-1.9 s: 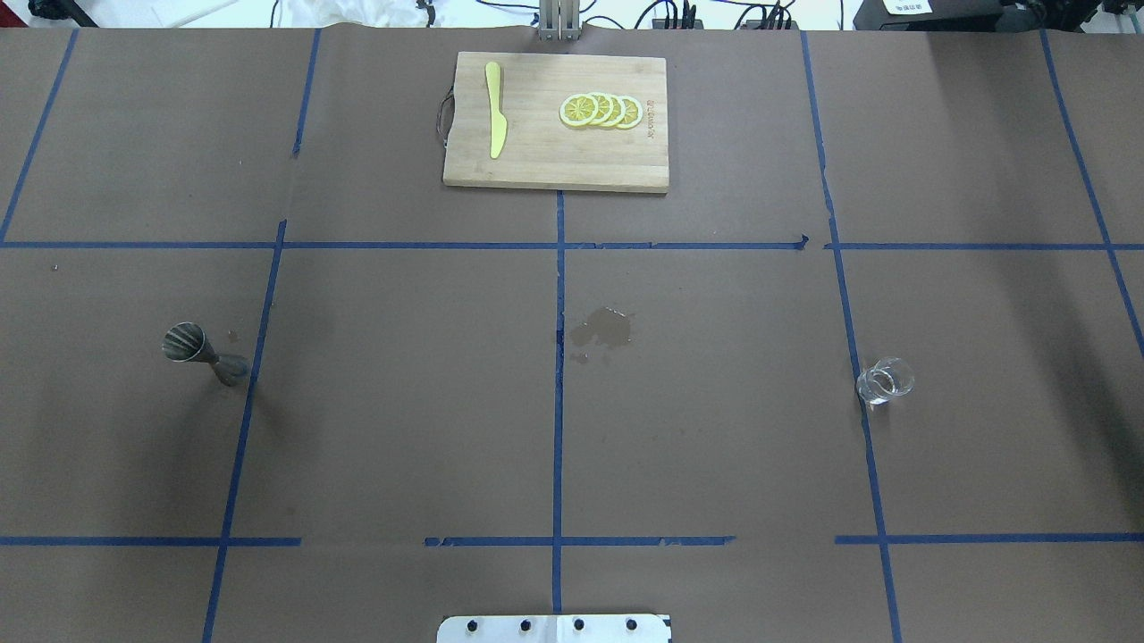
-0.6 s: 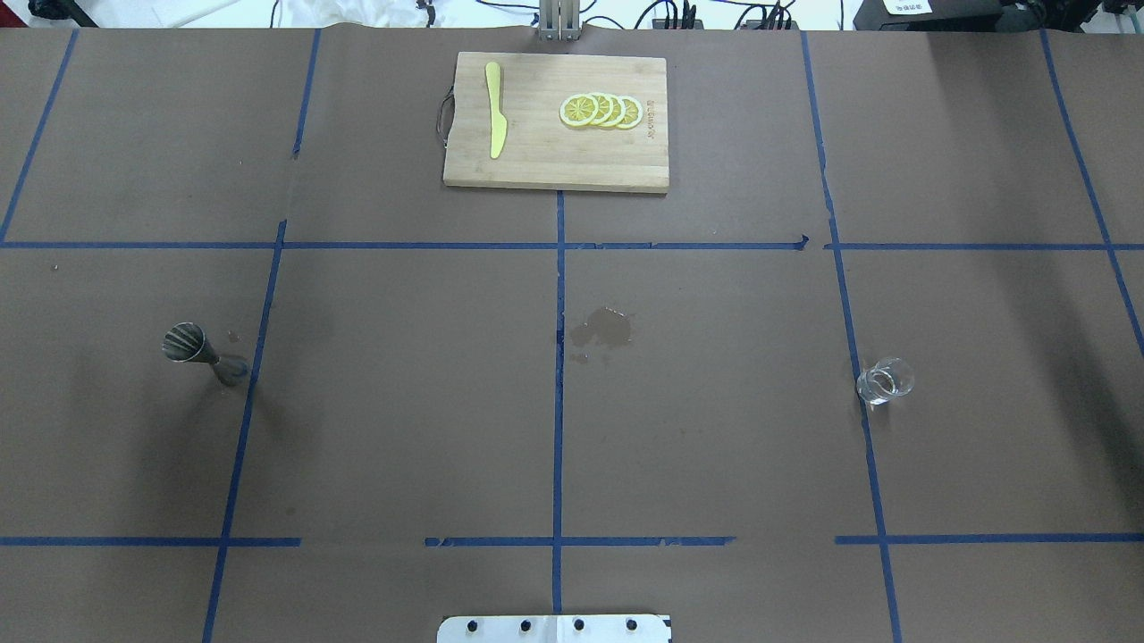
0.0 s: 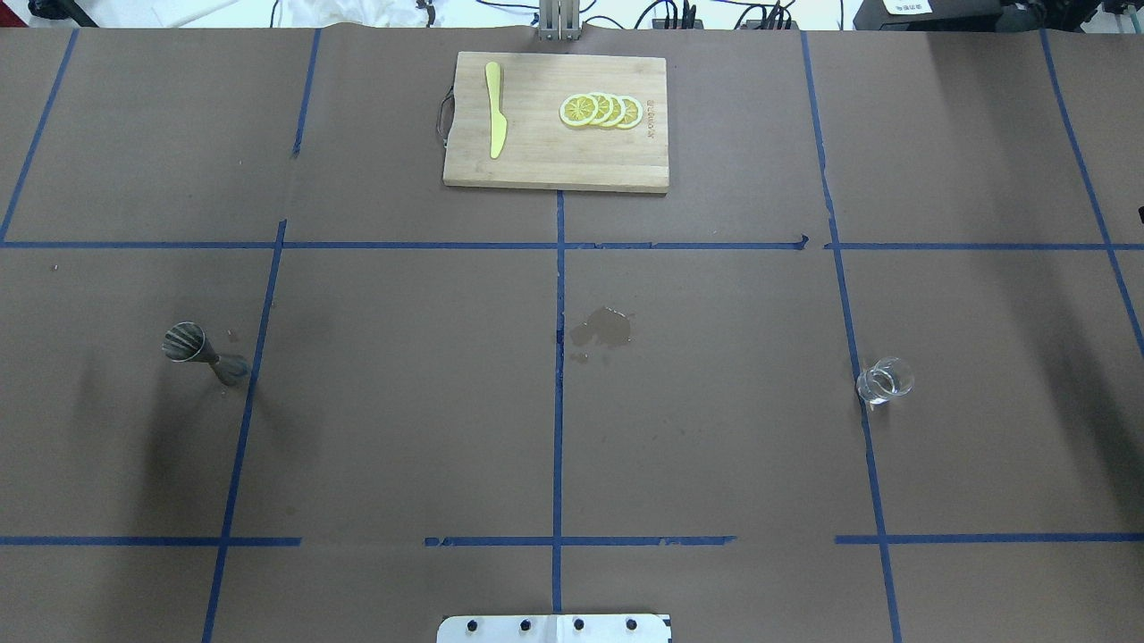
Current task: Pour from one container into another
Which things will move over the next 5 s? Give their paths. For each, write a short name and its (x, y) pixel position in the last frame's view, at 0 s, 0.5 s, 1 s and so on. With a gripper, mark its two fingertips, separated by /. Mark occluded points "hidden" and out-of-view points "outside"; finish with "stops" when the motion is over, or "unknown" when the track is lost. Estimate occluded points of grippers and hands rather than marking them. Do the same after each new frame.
robot's left gripper: outside outside/(48, 330) (20, 363)/(79, 367) (45, 381)/(108, 390) (85, 409)/(148, 424) (122, 409)/(190, 426) (143, 404)/(213, 420) (178, 403)/(247, 418) (180, 399)/(249, 413) (171, 371)/(241, 380) (177, 357)/(247, 365)

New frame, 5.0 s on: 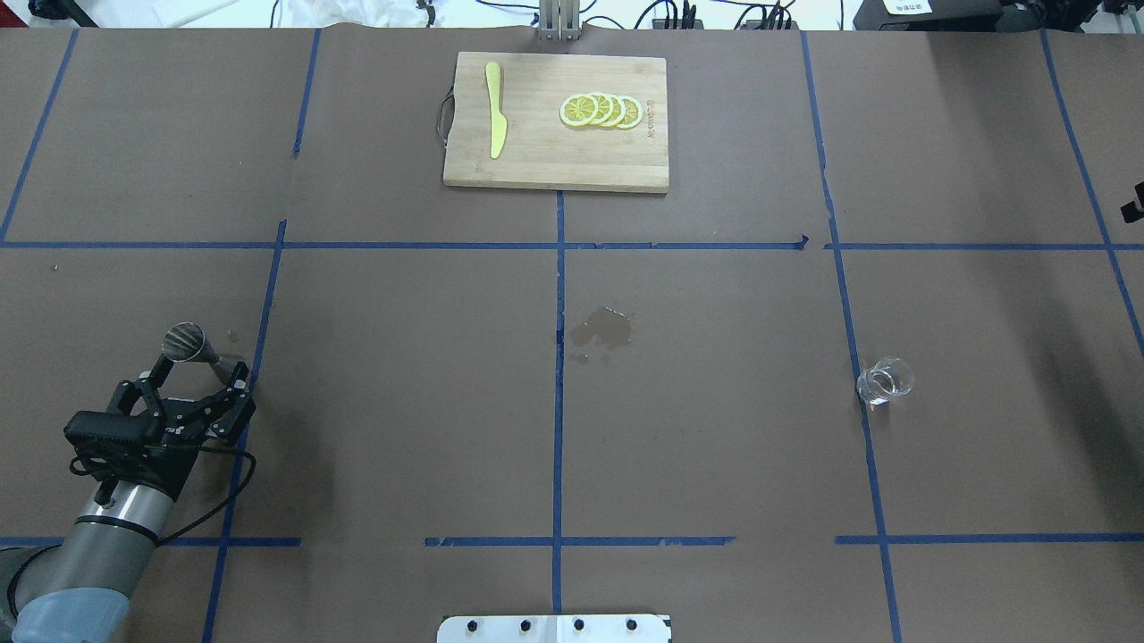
steel double-cone jigger: (204, 354) (204, 354) (204, 354) (204, 354) (208, 350) (229, 340) (275, 332) (329, 329) (365, 326) (375, 323) (375, 321)
robot's left gripper: (175, 357)/(245, 365) (186, 356)/(255, 363) (184, 347)/(248, 354) (198, 343)/(243, 348) (218, 339)/(234, 340) (229, 326)/(244, 328) (289, 316)/(305, 319) (345, 311)/(361, 315) (371, 309)/(387, 314) (381, 308)/(397, 312) (382, 306)/(398, 311)
robot's right gripper: (1128, 216)/outside (1129, 215)/outside (1128, 216)/outside (1128, 215)/outside (1127, 213)/outside (1127, 211)/outside (1124, 209)/outside (1069, 204)/(1131, 196) (972, 216)/(1028, 211) (897, 275)/(957, 276) (866, 343)/(933, 351)

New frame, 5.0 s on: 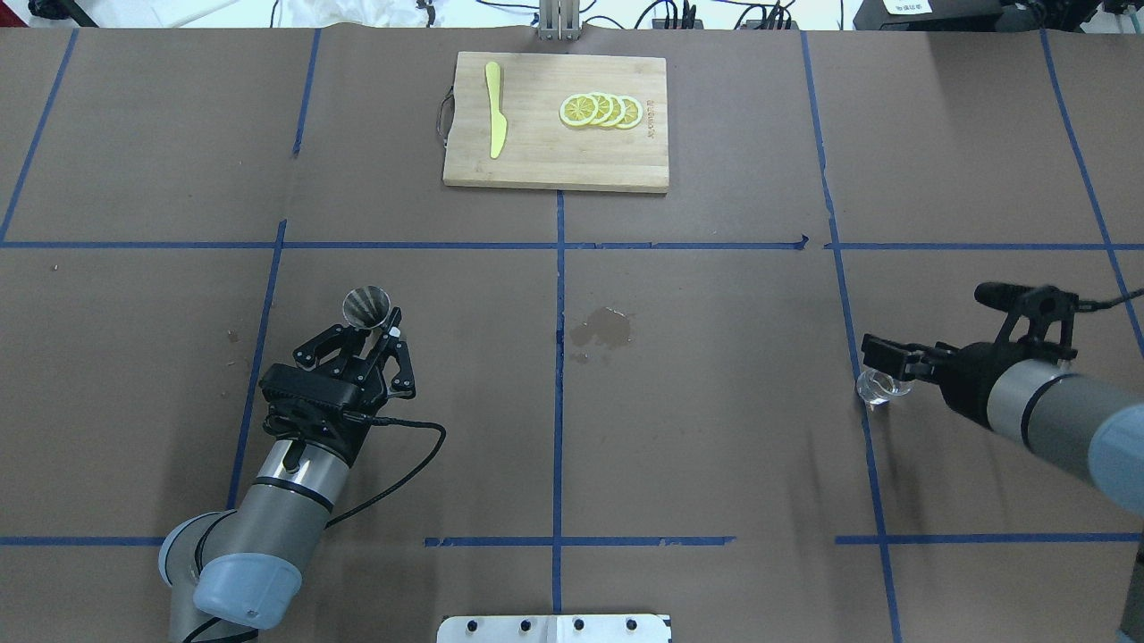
robot's right gripper: (868, 337)/(934, 345) (860, 391)/(928, 395) (868, 394)/(935, 397) (865, 395)/(932, 395) (859, 400)/(926, 398) (855, 402)/(922, 399) (838, 387)/(904, 385) (837, 381)/(901, 378) (846, 372)/(906, 370) (860, 369)/(898, 368) (848, 360)/(883, 359)

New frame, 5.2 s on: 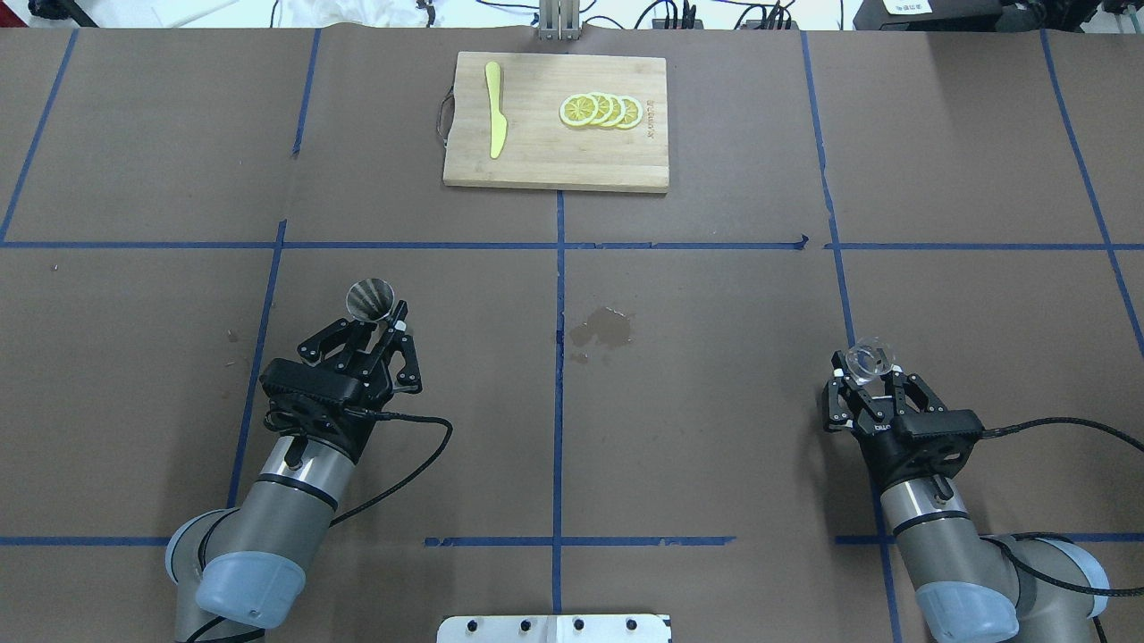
steel double-cone jigger: (379, 316) (386, 316) (409, 315) (449, 309) (493, 310) (515, 316) (538, 321) (555, 323) (565, 323) (574, 322) (577, 321)
small clear glass cup: (867, 366) (831, 342) (790, 326) (745, 322) (707, 321) (678, 308) (648, 295) (631, 284) (623, 278) stops
robot's left gripper: (387, 300)/(404, 304) (390, 301)/(407, 306) (412, 301)/(428, 306) (454, 298)/(470, 304) (500, 302)/(514, 310) (535, 310)/(549, 319) (547, 317)/(560, 327) (560, 319)/(573, 328) (568, 318)/(581, 328) (579, 317)/(592, 327) (581, 316)/(594, 326)
robot's right gripper: (836, 350)/(872, 348) (801, 328)/(838, 324) (765, 309)/(804, 304) (713, 311)/(754, 303) (673, 314)/(718, 304) (622, 309)/(668, 296) (612, 289)/(659, 276) (608, 276)/(654, 261) stops

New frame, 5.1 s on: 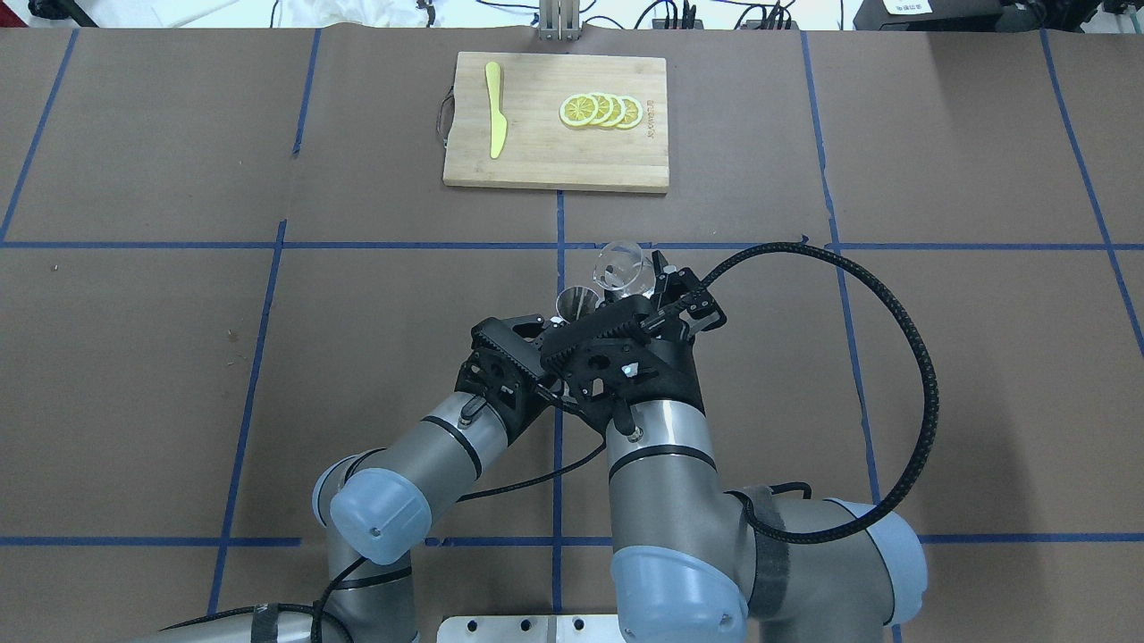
steel double-cone jigger: (577, 321) (577, 321) (580, 321) (586, 320) (593, 320) (597, 320) stops
small clear glass cup: (624, 273) (630, 269) (634, 268) (635, 268) (635, 268) (637, 265) (640, 262) (644, 260) stops
robot's left gripper: (581, 316)/(594, 326) (582, 316)/(595, 325) (583, 315)/(597, 325) (590, 314)/(604, 324) (596, 314)/(610, 324) (600, 315)/(613, 325) stops
robot's right gripper: (613, 272)/(655, 252) (623, 268)/(664, 245) (625, 266)/(665, 242) (628, 266)/(667, 242) (629, 266)/(667, 240) (633, 262)/(668, 235) (642, 260)/(675, 230) (646, 257)/(677, 227) (648, 254)/(678, 223) stops

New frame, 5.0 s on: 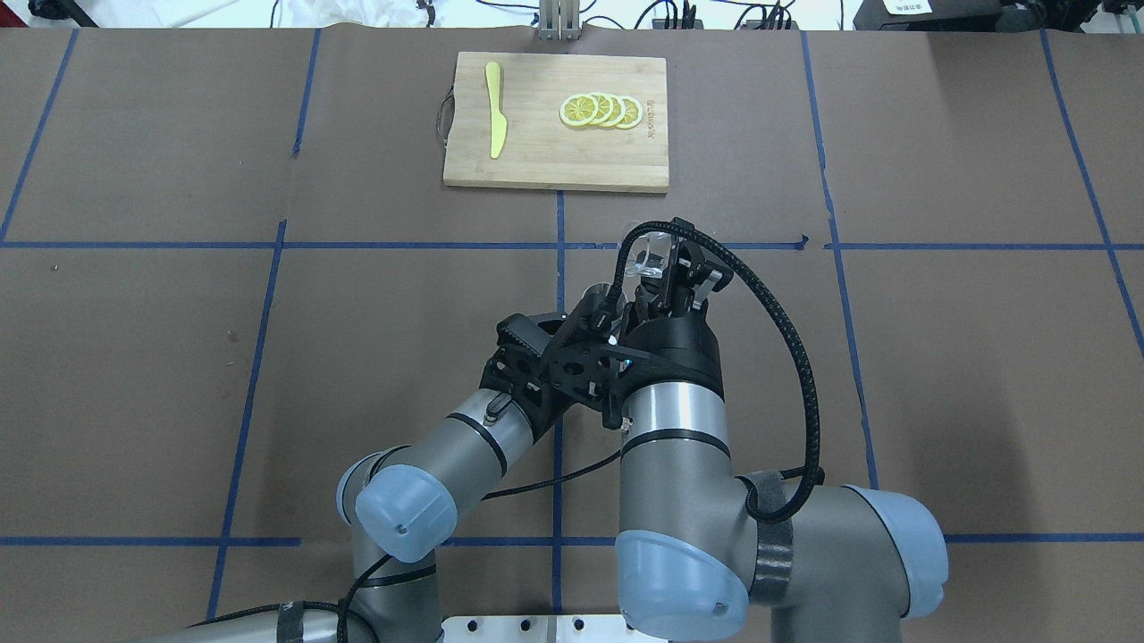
steel double-cone jigger: (602, 318) (602, 318) (602, 318) (602, 317) (598, 316) (568, 306) (515, 281) (391, 269) (229, 274) (108, 277) (59, 288)
small clear glass cup: (649, 259) (651, 258) (650, 254) (646, 251) (648, 249) (678, 245) (724, 248) (779, 254) (809, 249) stops
robot's left gripper: (606, 313)/(619, 323) (607, 313)/(620, 323) (608, 312)/(621, 322) (608, 312)/(621, 322) (605, 311)/(619, 321) (581, 304)/(594, 314) (518, 267)/(533, 276) (407, 256)/(422, 262) (240, 265)/(255, 269) (122, 266)/(138, 266) (75, 280)/(91, 280)
robot's right gripper: (652, 251)/(679, 218) (653, 249)/(680, 216) (652, 246)/(681, 213) (645, 250)/(679, 220) (639, 249)/(680, 221) (662, 246)/(706, 221) (705, 253)/(752, 233) (754, 257)/(801, 240) (779, 252)/(825, 238) stops

